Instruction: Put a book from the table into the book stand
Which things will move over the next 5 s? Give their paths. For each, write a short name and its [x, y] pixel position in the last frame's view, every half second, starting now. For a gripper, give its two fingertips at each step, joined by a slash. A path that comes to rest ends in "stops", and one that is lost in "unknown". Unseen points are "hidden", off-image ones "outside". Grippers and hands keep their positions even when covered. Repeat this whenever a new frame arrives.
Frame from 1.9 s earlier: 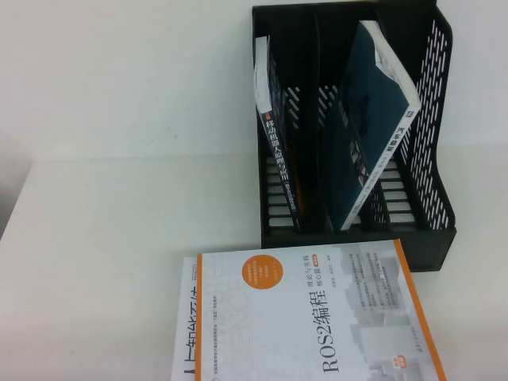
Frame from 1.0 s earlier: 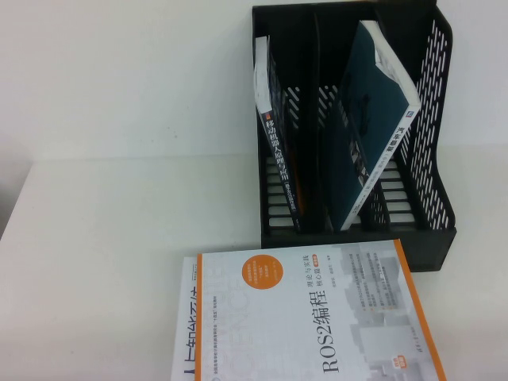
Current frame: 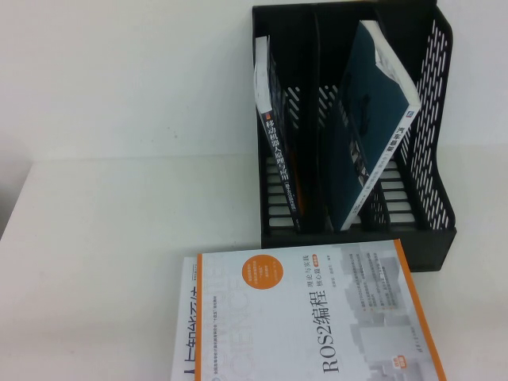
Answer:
white and orange ROS2 book: [310, 322] [310, 322] [310, 322] [310, 322] [310, 322] [307, 322] [299, 321] [282, 320] [257, 319] [244, 318] [233, 317]
robot's left gripper: outside outside outside [48, 326]/[48, 326] [124, 325]/[124, 325] [127, 325]/[127, 325] [127, 325]/[127, 325] [122, 315]/[122, 314] [117, 320]/[131, 313] [99, 328]/[129, 310] [95, 299]/[118, 276]
robot's right gripper: outside outside outside outside [467, 336]/[467, 336] [436, 331]/[436, 331] [414, 322]/[414, 322] [413, 322]/[413, 322] [377, 326]/[377, 326] [359, 321]/[359, 321] [355, 322]/[356, 322]

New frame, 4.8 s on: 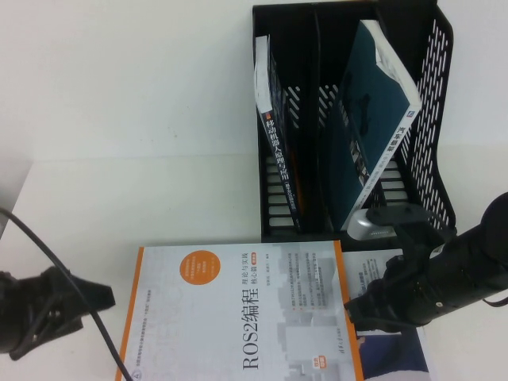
white and orange ROS2 book: [235, 317] [230, 317] [229, 317] [229, 317] [223, 317] [216, 317] [209, 317] [185, 287] [169, 252] [179, 214] [269, 151]
robot's left gripper: [87, 316]/[113, 295] [112, 295]/[136, 266] [112, 294]/[129, 264] [122, 318]/[136, 286] [148, 319]/[161, 286] [161, 320]/[173, 295] [166, 314]/[173, 299] [138, 249]/[142, 244] [135, 222]/[139, 217] [160, 151]/[167, 146] [257, 84]/[266, 79]
robot's right gripper: [356, 321]/[356, 321] [350, 321]/[350, 321] [349, 321]/[349, 321] [349, 321]/[349, 321] [343, 320]/[343, 320] [324, 316]/[324, 316] [329, 318]/[329, 318] [398, 282]/[399, 282] [415, 275]/[415, 275] [429, 273]/[429, 272] outside

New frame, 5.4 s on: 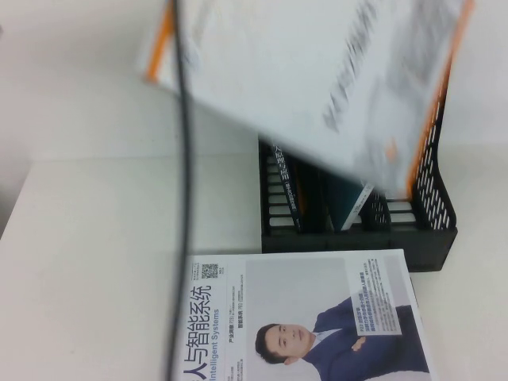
white and orange ROS2 book: [314, 40] [270, 23] [227, 7] [279, 10] [348, 28] [366, 70] [377, 110] [376, 122] [373, 129] [374, 135] [377, 137]
teal book with white spine: [367, 123] [350, 124] [332, 125] [330, 125] [330, 125] [330, 125] [330, 125] stops
robot's left gripper: outside outside outside outside outside [339, 8]/[348, 2] [350, 56]/[359, 51] [350, 66]/[359, 62] [337, 83]/[346, 79] [349, 89]/[358, 85] [355, 64]/[389, 56]
robot's right gripper: outside [411, 149]/[412, 149] [330, 134]/[330, 134] outside outside outside outside outside outside outside outside

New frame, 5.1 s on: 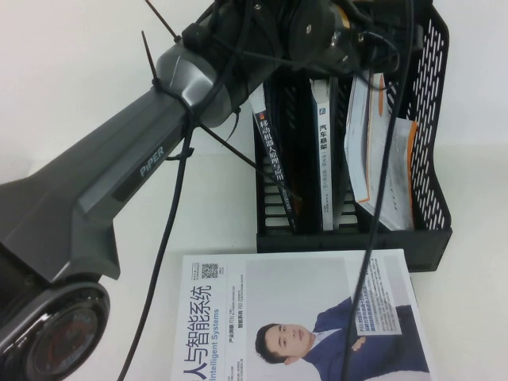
white and orange ROS2 book: [377, 137] [377, 137] [377, 137] [375, 138] [380, 137] [399, 133] [418, 130] [405, 130] [384, 132] stops
robot's left gripper: [355, 59]/[394, 52] outside outside outside outside outside outside outside outside outside [103, 143]/[103, 143]
robot's right gripper: outside [429, 199]/[429, 199] [366, 253]/[391, 210] [333, 207]/[368, 174] [342, 181]/[353, 172] [394, 128]/[404, 123] [450, 99]/[462, 96] [434, 98]/[468, 93] outside outside outside

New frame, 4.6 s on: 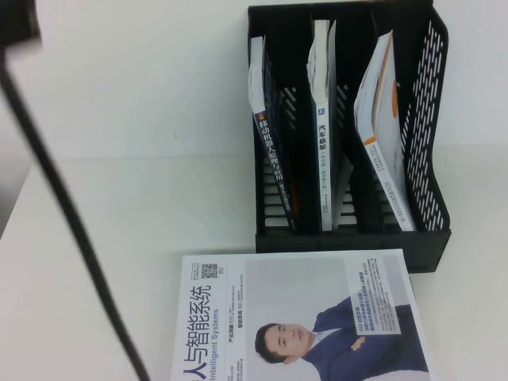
robot's left gripper: outside [107, 155]/[107, 155] [109, 164]/[109, 164] [109, 164]/[109, 164] outside outside outside outside outside stops

